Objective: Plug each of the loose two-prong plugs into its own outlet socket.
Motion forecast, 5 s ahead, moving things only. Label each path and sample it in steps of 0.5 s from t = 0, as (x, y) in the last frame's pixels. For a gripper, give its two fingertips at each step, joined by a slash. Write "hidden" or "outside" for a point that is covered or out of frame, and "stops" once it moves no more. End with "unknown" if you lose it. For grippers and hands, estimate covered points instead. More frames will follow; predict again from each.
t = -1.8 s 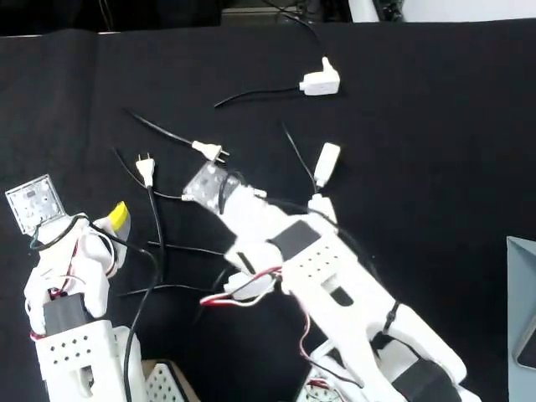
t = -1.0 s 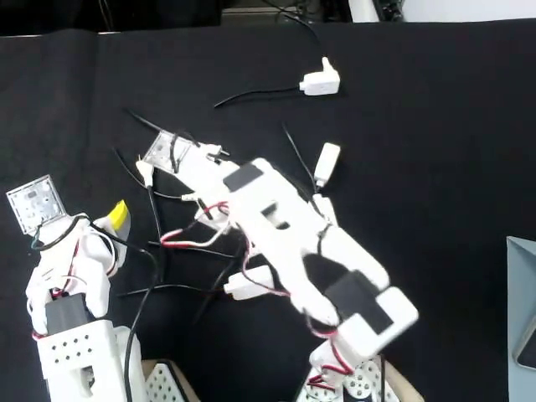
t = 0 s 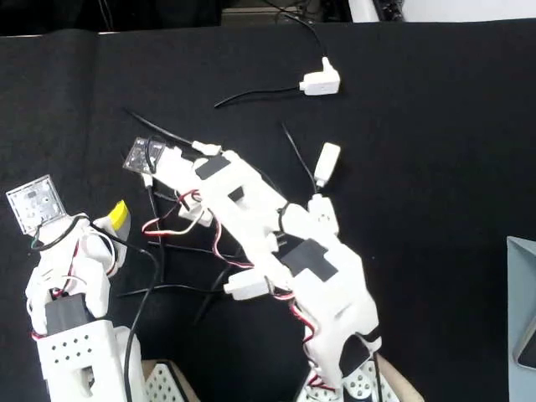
white two-prong plug with black cord: hidden hidden hidden hidden (317, 301) hidden (295, 207) (308, 200) (330, 192) (339, 189) (339, 189)
white two-prong plug with black cord: (146, 170) (158, 156) (160, 146) stops
white outlet socket with black cord: hidden hidden (251, 209) (251, 209) (251, 209) (251, 209) (251, 209) (251, 209) (251, 209) (242, 208) (220, 218)
white outlet socket with black cord: (250, 282) (250, 282) (250, 282) (250, 282) (250, 282) (250, 282) (250, 282) (250, 282) (250, 282) (248, 276) (218, 278)
left gripper: (123, 200)/(90, 223) (123, 200)/(90, 223) (123, 200)/(90, 223) (123, 200)/(90, 223) (123, 200)/(90, 223) (131, 203)/(97, 223) (171, 215)/(135, 225) (209, 221)/(172, 219) (248, 218)/(212, 208) (258, 206)/(225, 199) (243, 219)/(211, 201)
right gripper: (193, 203)/(198, 192) (213, 194)/(219, 184) (268, 223)/(275, 213) (307, 270)/(315, 262) (310, 292)/(319, 285) (305, 265)/(315, 257) (291, 225)/(305, 221) (298, 198)/(314, 199) (320, 186)/(335, 194) (329, 183)/(343, 193) (329, 183)/(343, 193)

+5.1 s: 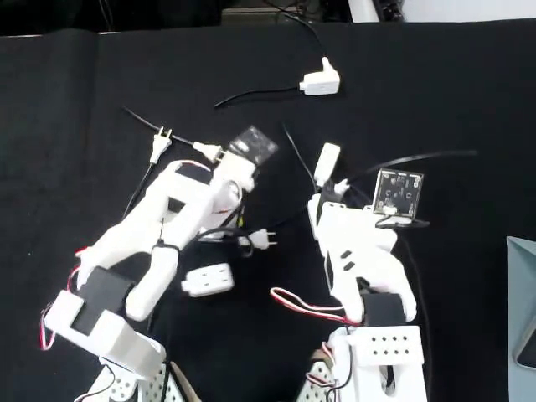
white two-prong plug with black cord: (339, 189) (339, 189) (309, 199) (263, 230) (235, 252) (235, 257) (238, 246) (238, 236) hidden hidden hidden
left gripper: (240, 224)/(208, 202) (229, 223)/(200, 204) (196, 201)/(157, 198) (211, 200)/(168, 196) (224, 209)/(178, 202) (234, 231)/(188, 219) (222, 232)/(178, 221) (199, 215)/(155, 211) (188, 200)/(143, 199) (200, 231)/(160, 218) (173, 204)/(129, 208)
right gripper: (329, 183)/(343, 193) (329, 183)/(343, 193) (298, 195)/(315, 200) (255, 232)/(269, 227) (228, 257)/(241, 246) (227, 262)/(241, 251) (230, 250)/(244, 240) (221, 239)/(236, 230) (203, 240)/(217, 230) (206, 246)/(220, 236) (219, 217)/(233, 208)

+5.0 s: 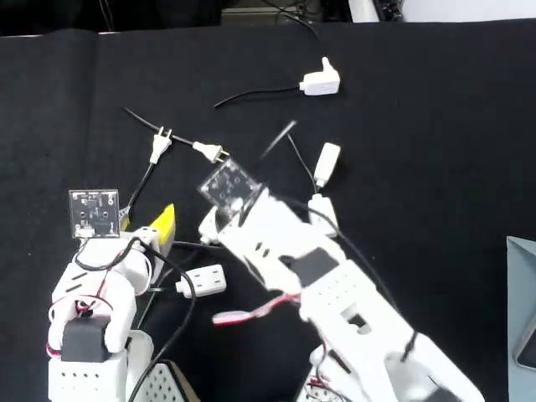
white two-prong plug with black cord: hidden hidden hidden hidden hidden hidden (306, 94) (339, 78) (343, 78) stops
white two-prong plug with black cord: hidden hidden hidden hidden (253, 244) (247, 239) (223, 224) (215, 217) stops
white outlet socket with black cord: (218, 222) (218, 222) (218, 222) (220, 224) (220, 224) (239, 193) (289, 104) (324, 86) (330, 90) (335, 93) (337, 94)
left gripper: (173, 204)/(129, 208) (173, 204)/(129, 208) (173, 203)/(129, 208) (172, 203)/(129, 208) (172, 203)/(128, 208) (172, 203)/(128, 208) (172, 203)/(128, 208) (171, 203)/(127, 208) (165, 202)/(122, 208) (160, 201)/(117, 208) (158, 201)/(116, 208)
right gripper: (219, 217)/(233, 208) (215, 214)/(229, 205) (212, 212)/(226, 203) (214, 215)/(228, 206) (217, 218)/(231, 209) (241, 184)/(255, 177) (298, 93)/(313, 93) (322, 86)/(339, 90) (279, 143)/(303, 146) (236, 200)/(267, 202) (216, 209)/(246, 214)

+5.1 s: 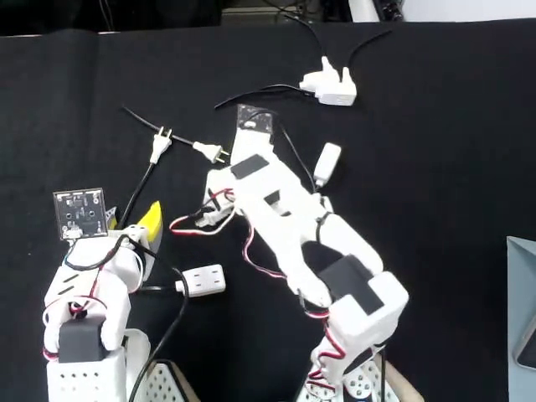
white two-prong plug with black cord: (215, 217) (213, 216) (209, 214) (225, 222) (268, 228) (274, 229) (274, 229) (268, 225) (266, 218) (267, 219) (265, 224)
left gripper: (158, 201)/(116, 208) (158, 201)/(116, 208) (158, 201)/(116, 208) (158, 201)/(116, 208) (158, 201)/(116, 208) (123, 190)/(81, 205) (108, 217)/(71, 236) (118, 235)/(84, 249) (121, 239)/(87, 252) stops
right gripper: (214, 209)/(243, 214) (209, 206)/(229, 213) (209, 203)/(223, 210) (219, 209)/(231, 208) (255, 221)/(265, 214) (262, 226)/(271, 218) (262, 226)/(272, 218) (257, 221)/(268, 213) (254, 213)/(265, 206) (255, 214)/(266, 206) (256, 219)/(269, 212)

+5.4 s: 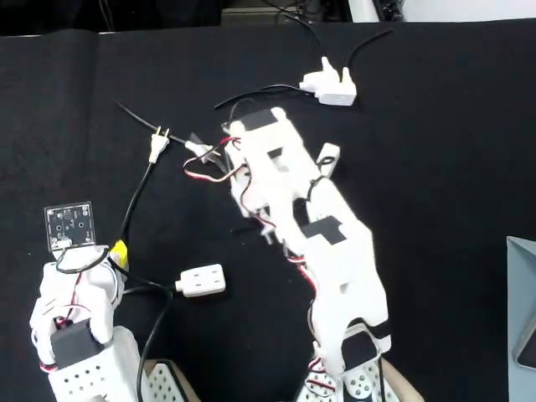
white two-prong plug with black cord: (265, 228) (259, 229) (257, 230) (256, 231) (255, 231) (235, 224) (216, 229) (204, 231) hidden (241, 224) (270, 199)
left gripper: (121, 240)/(87, 253) (121, 240)/(87, 253) (121, 240)/(87, 253) (121, 240)/(87, 253) (121, 240)/(87, 253) (113, 223)/(79, 240) (150, 202)/(111, 211) (183, 197)/(142, 195) (208, 216)/(172, 198) (175, 204)/(132, 204) (199, 254)/(159, 235)
right gripper: (257, 224)/(271, 217) (252, 225)/(266, 219) (251, 226)/(265, 220) (250, 226)/(264, 220) (250, 226)/(263, 220) (227, 224)/(240, 214) (209, 233)/(222, 223) (200, 242)/(214, 231) (205, 252)/(218, 240) (223, 233)/(238, 223) (255, 199)/(270, 193)

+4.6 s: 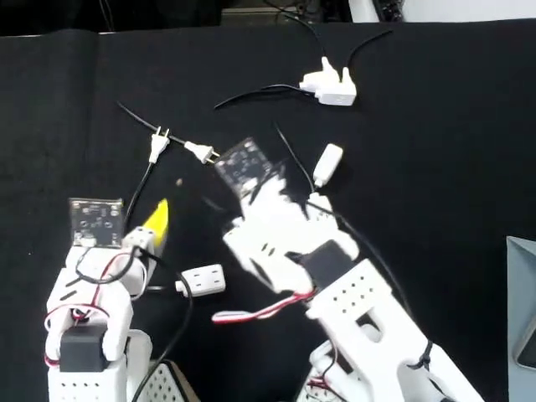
white two-prong plug with black cord: (241, 224) (271, 198) (275, 197) (273, 199) (262, 203) (251, 206) (221, 214) (195, 220) hidden hidden hidden
white outlet socket with black cord: (202, 281) (202, 281) (201, 279) (200, 272) (197, 257) (194, 241) (191, 234) stops
left gripper: (166, 199)/(121, 205) (201, 269)/(164, 247) (204, 309)/(181, 277) (202, 290)/(183, 260) (193, 269)/(167, 249) (184, 247)/(151, 239) (165, 231)/(129, 233) (151, 224)/(113, 231) stops
right gripper: (228, 228)/(242, 218) (256, 199)/(271, 192) (260, 198)/(275, 191) (258, 200)/(273, 193) (247, 204)/(262, 196) (236, 208)/(251, 200) (209, 217)/(222, 207) (185, 224)/(197, 214) stops

